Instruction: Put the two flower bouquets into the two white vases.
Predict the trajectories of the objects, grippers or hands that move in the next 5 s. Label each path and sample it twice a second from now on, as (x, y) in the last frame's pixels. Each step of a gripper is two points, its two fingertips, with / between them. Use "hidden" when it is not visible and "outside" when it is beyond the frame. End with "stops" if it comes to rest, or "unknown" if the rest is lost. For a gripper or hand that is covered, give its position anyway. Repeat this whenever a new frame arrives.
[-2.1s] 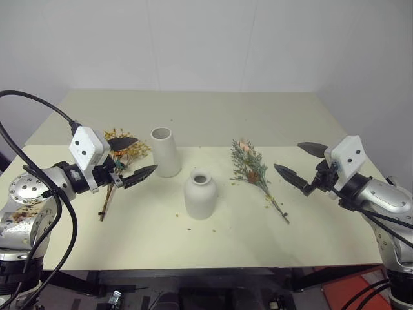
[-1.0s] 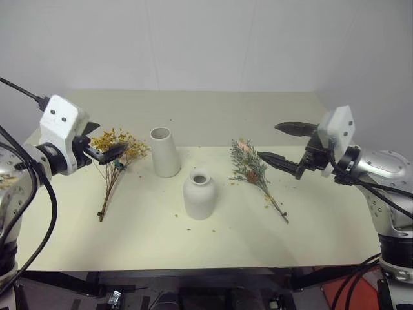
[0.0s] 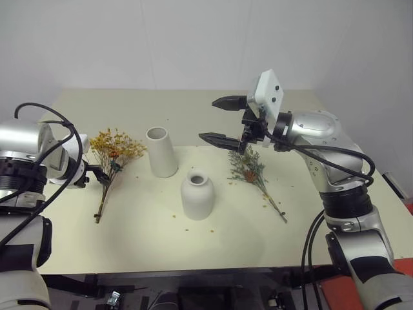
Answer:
yellow flower bouquet: (116, 165) (116, 165) (108, 142) (99, 74) (101, 23) (125, 23) (141, 48) (148, 66) (153, 90) (156, 106) (156, 107)
left gripper: (92, 169)/(110, 183) (97, 176)/(112, 189) (106, 162)/(110, 164) (107, 107)/(112, 109) (117, 64)/(122, 65) (144, 66)/(148, 68) (154, 89)/(158, 91) (157, 105)/(161, 107) (144, 115)/(156, 123) (136, 113)/(155, 133) (171, 119)/(181, 146)
right gripper: (212, 104)/(198, 135) (207, 104)/(195, 136) (205, 108)/(193, 138) (199, 114)/(188, 140) (195, 121)/(182, 141) (197, 121)/(182, 139) (198, 119)/(184, 136) (197, 118)/(183, 136) (199, 120)/(185, 138) (209, 124)/(195, 142) (236, 132)/(221, 150)

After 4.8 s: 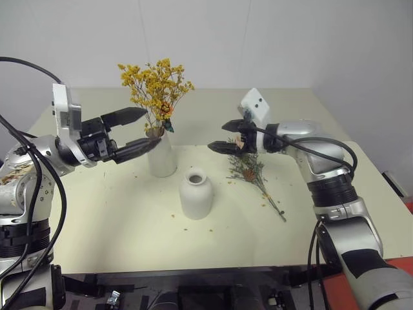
green bouquet with pine cone: (252, 174) (252, 174) (252, 174) (251, 171) (259, 121) (241, 52) (208, 59) (194, 83) (189, 126) (198, 146) (202, 150)
left gripper: (148, 110)/(161, 139) (205, 131)/(211, 157) (220, 148)/(223, 173) (218, 151)/(221, 176) (205, 138)/(209, 164) (186, 141)/(188, 169) (178, 152)/(177, 181) (176, 157)/(173, 187) (176, 157)/(173, 187) (173, 158)/(172, 188) (153, 161)/(158, 188)
right gripper: (221, 127)/(207, 146) (257, 140)/(242, 156) (269, 170)/(255, 184) (263, 182)/(257, 188) (263, 141)/(260, 144) (231, 86)/(228, 88) (200, 99)/(197, 101) (189, 123)/(185, 125) (195, 146)/(184, 156) (225, 150)/(210, 171) (263, 157)/(251, 180)

